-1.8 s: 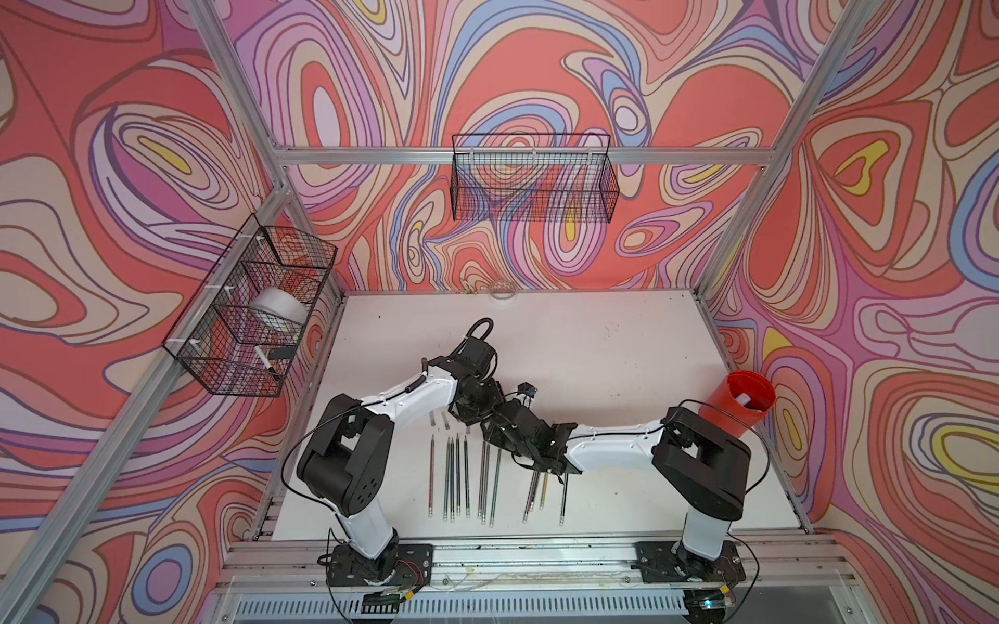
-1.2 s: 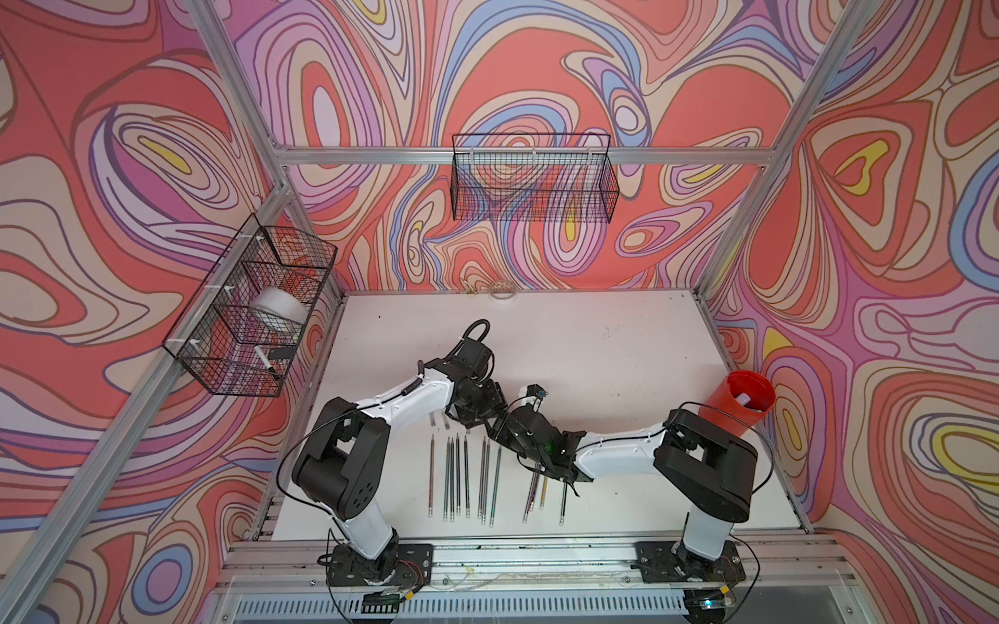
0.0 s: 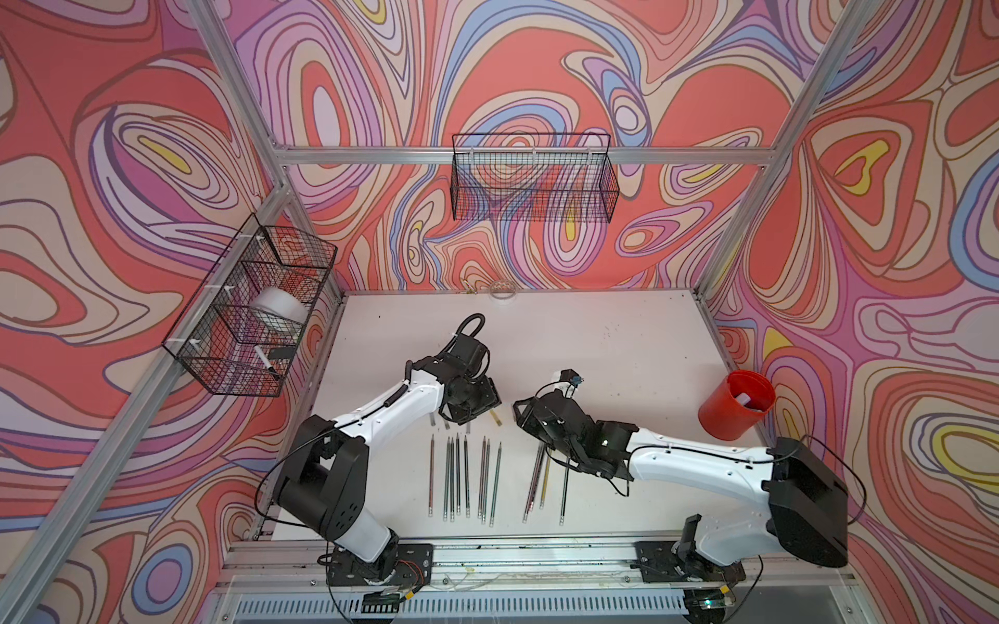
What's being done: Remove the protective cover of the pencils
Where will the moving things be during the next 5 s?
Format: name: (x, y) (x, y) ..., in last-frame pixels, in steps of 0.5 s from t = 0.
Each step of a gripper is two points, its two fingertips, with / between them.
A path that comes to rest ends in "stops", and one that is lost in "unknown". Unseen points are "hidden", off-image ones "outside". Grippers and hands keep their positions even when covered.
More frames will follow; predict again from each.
red pencil: (532, 484) (532, 484) (532, 484) (532, 484) (530, 483) (526, 482) (524, 478) (521, 474) (519, 465) (515, 452) (505, 441)
clear pencil cap: (540, 448) hidden hidden hidden hidden hidden hidden hidden hidden (517, 398) (507, 399)
robot's left gripper: (477, 415)/(499, 403) (467, 401)/(491, 385) (467, 404)/(491, 388) (467, 404)/(491, 388) (467, 404)/(490, 388) (466, 407)/(489, 390) (457, 411)/(484, 382) (463, 409)/(485, 375) (464, 404)/(486, 369) (455, 418)/(475, 384) (478, 402)/(501, 377)
robot's right gripper: (515, 405)/(524, 411) (537, 452)/(543, 456) (531, 468)/(538, 471) (528, 473)/(535, 476) (528, 476)/(535, 479) (523, 477)/(529, 480) (527, 479)/(528, 479) (524, 469)/(525, 470) (520, 463)/(520, 463) (516, 451)/(517, 452) (501, 438)/(502, 438)

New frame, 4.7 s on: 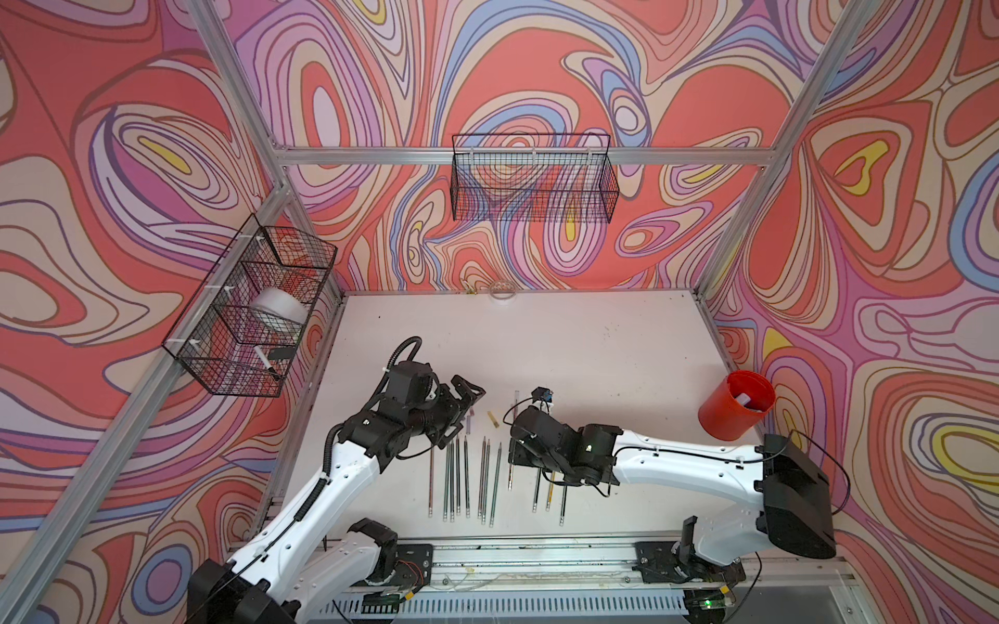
red pencil: (512, 443) (501, 440) (496, 438) (498, 439) (501, 439) (503, 440) (514, 452) (513, 466) (517, 480) (514, 480) (509, 495)
clear pencil cap: (517, 398) (501, 399) (496, 398) (495, 398) (494, 399) (493, 399) hidden hidden hidden hidden hidden
robot's left gripper: (463, 424)/(484, 392) (485, 402)/(510, 382) (488, 401)/(507, 388) (495, 398)/(503, 393) (492, 399)/(495, 397) (495, 392)/(498, 390) (486, 370)/(489, 368) (488, 380)/(492, 378) (488, 398)/(491, 396) (482, 412)/(486, 411) (481, 423)/(491, 420)
robot's right gripper: (512, 444)/(513, 444) (500, 441)/(501, 441) (496, 441)/(496, 441) (489, 441)/(490, 441) (488, 440)/(492, 440) (486, 438)/(487, 438) (493, 447)/(493, 447) (505, 467)/(506, 467) (510, 486)/(511, 486) stops

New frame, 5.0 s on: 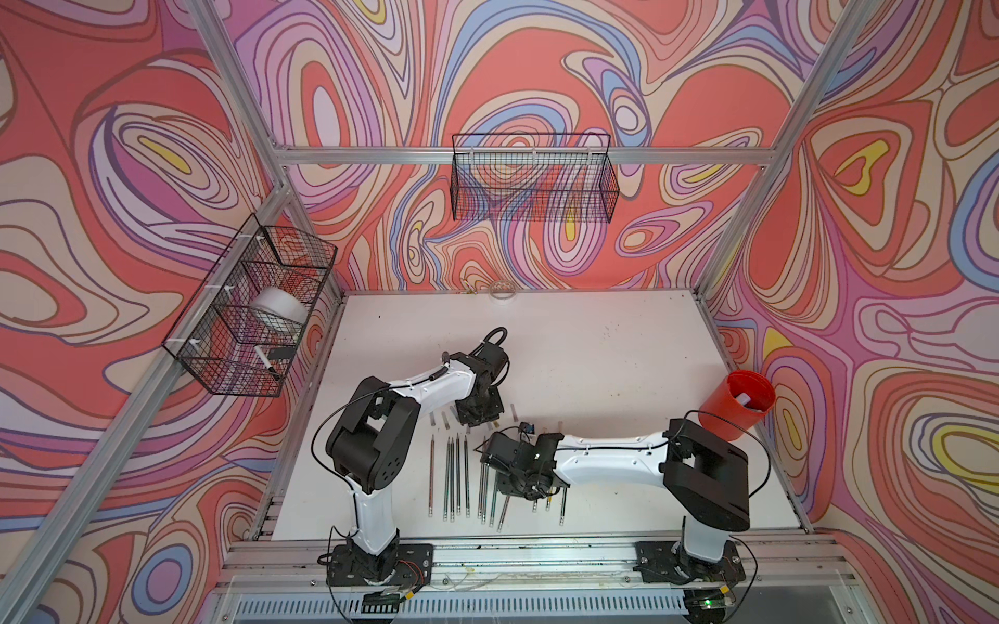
dark grey pencil: (537, 474) (537, 474) (537, 474) (537, 474) (537, 474) (534, 467) (531, 460) (519, 449) (506, 440) stops
robot's left gripper: (481, 423)/(491, 420) (483, 419)/(494, 415) (481, 400)/(496, 395) (468, 397)/(486, 388) (462, 393)/(482, 383) (452, 395)/(478, 379) (454, 395)/(481, 376) (477, 397)/(502, 380) (490, 395)/(510, 382) (497, 393)/(508, 386) (501, 391)/(506, 388)
robot's right gripper: (508, 485)/(516, 486) (513, 482)/(521, 483) (527, 469)/(536, 471) (534, 473)/(542, 474) (535, 476)/(542, 478) (535, 475)/(536, 476) (534, 468)/(535, 469) (521, 448)/(522, 448) (503, 445)/(504, 445) stops

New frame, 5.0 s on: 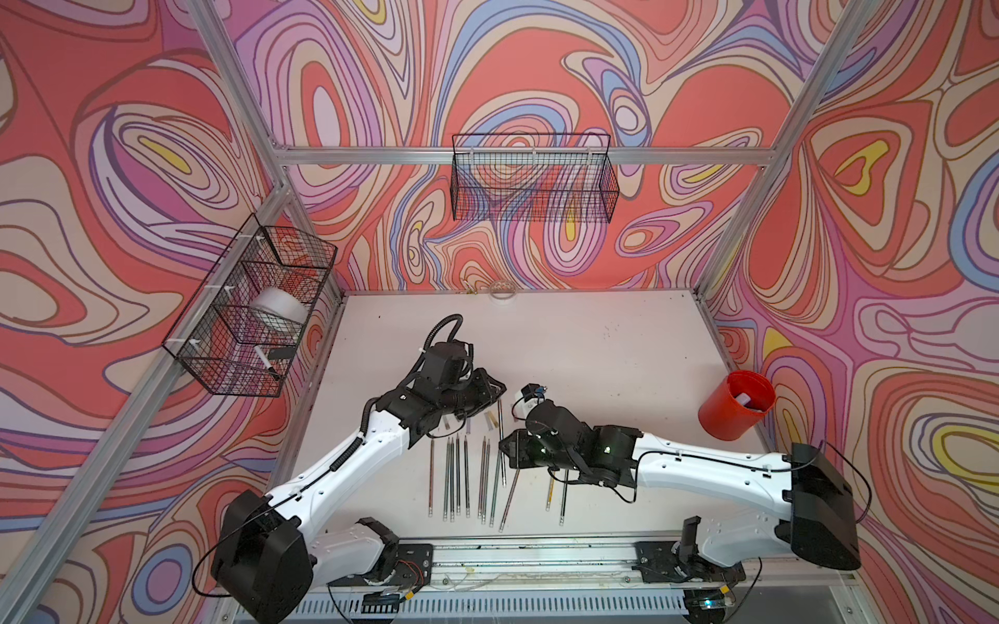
dark grey pencil: (503, 438) (503, 437) (505, 439) (508, 444) (516, 457) (525, 473) (534, 488) (528, 487) (522, 486) stops
peach pencil cap: (498, 398) (497, 397) (498, 387) (502, 373) (503, 384) (505, 401) (506, 418) (510, 419) stops
robot's left gripper: (501, 391)/(506, 388) (500, 390)/(503, 389) (497, 388)/(500, 386) (502, 364)/(505, 363) (506, 353)/(509, 352) (504, 391)/(507, 390) (507, 412)/(510, 412) (508, 416)/(511, 415) (509, 415)/(513, 414) stops
robot's right gripper: (500, 446)/(501, 446) (502, 444)/(503, 444) (500, 443)/(501, 443) (507, 446)/(507, 446) (533, 455)/(533, 455) (545, 481)/(546, 482) (534, 490)/(535, 491) (526, 486)/(532, 488) (533, 477)/(542, 480) (548, 474)/(557, 477) (545, 472)/(553, 475)

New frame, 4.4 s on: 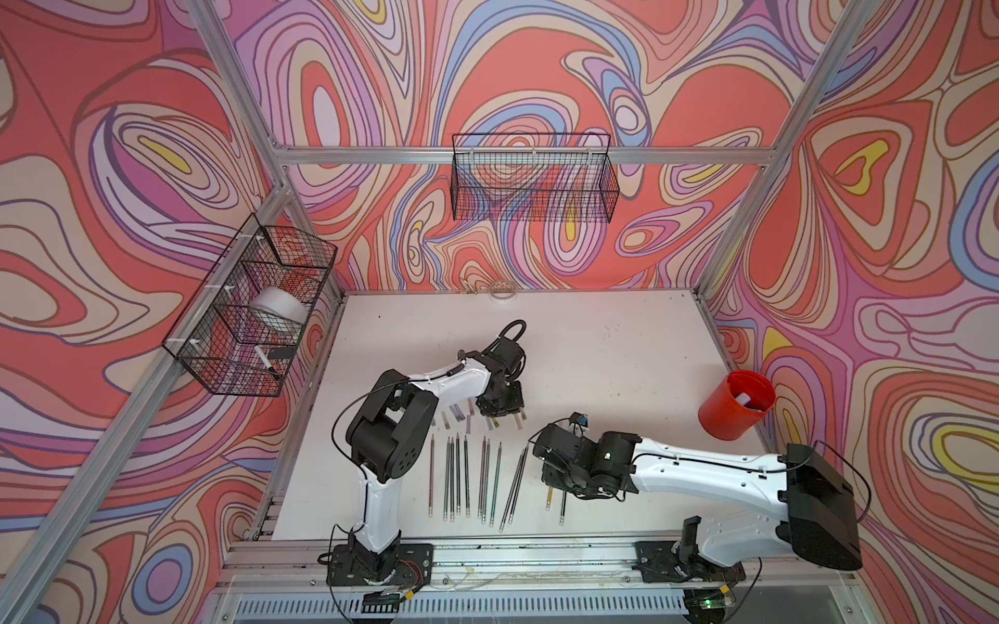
yellow pencil: (551, 474) (551, 474) (551, 474) (551, 474) (549, 473) (540, 459) (526, 443) (518, 436) stops
robot's left gripper: (507, 413)/(517, 411) (506, 413)/(517, 410) (507, 394)/(520, 391) (500, 390)/(513, 386) (494, 384)/(507, 379) (497, 387)/(510, 381) (509, 392)/(522, 386) (514, 397)/(528, 391) (508, 396)/(523, 390) (511, 395)/(524, 390) (516, 390)/(522, 388)
robot's right gripper: (548, 473)/(557, 476) (549, 474)/(557, 477) (546, 472)/(554, 474) (546, 475)/(554, 477) (548, 475)/(549, 476) (544, 465)/(545, 465) (524, 446)/(525, 446) (515, 444)/(516, 444) stops

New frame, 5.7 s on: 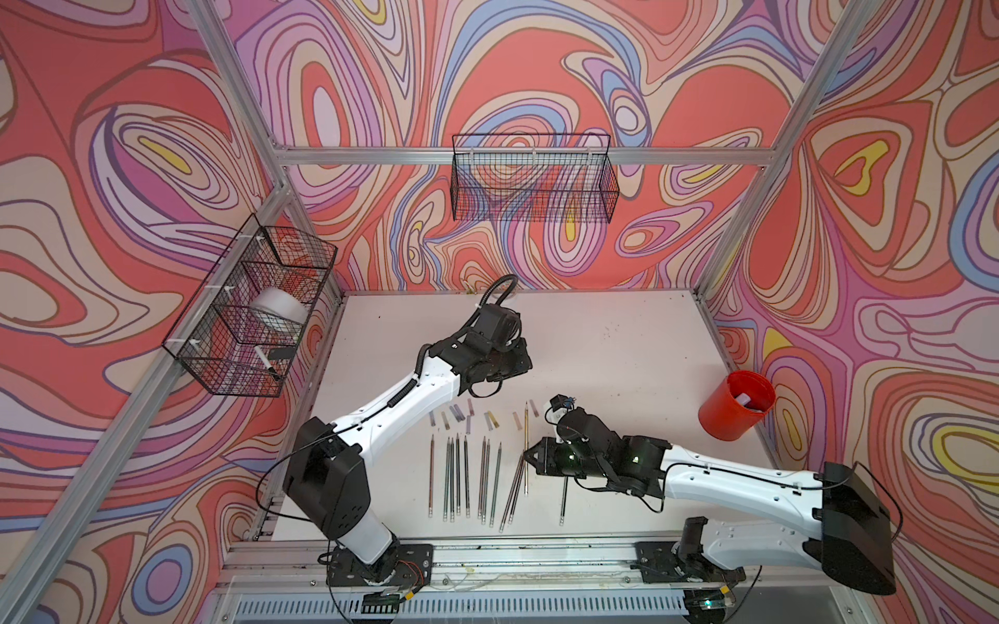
yellow pencil: (526, 448) (540, 470) (545, 487) (538, 482) (536, 480) (553, 484) stops
dark blue pencil: (565, 485) (565, 485) (565, 485) (565, 485) (565, 485) (565, 485) (565, 485) (565, 485) (565, 485) (563, 477) (560, 459)
robot's left gripper: (526, 361)/(531, 360) (519, 380)/(523, 378) (508, 399)/(512, 398) (504, 411)/(510, 410) (505, 412)/(511, 411) (505, 404)/(512, 403) (501, 386)/(510, 383) (492, 386)/(503, 382) (492, 386)/(504, 381) (499, 384)/(513, 378) (516, 382)/(534, 373)
robot's right gripper: (525, 456)/(526, 456) (542, 477)/(543, 477) (544, 489)/(545, 489) (538, 488)/(538, 488) (531, 477)/(534, 477) (545, 472)/(552, 474) (578, 474)/(585, 476) (566, 480)/(572, 482) (565, 482)/(566, 482) (565, 475)/(566, 475) (557, 449)/(557, 449)

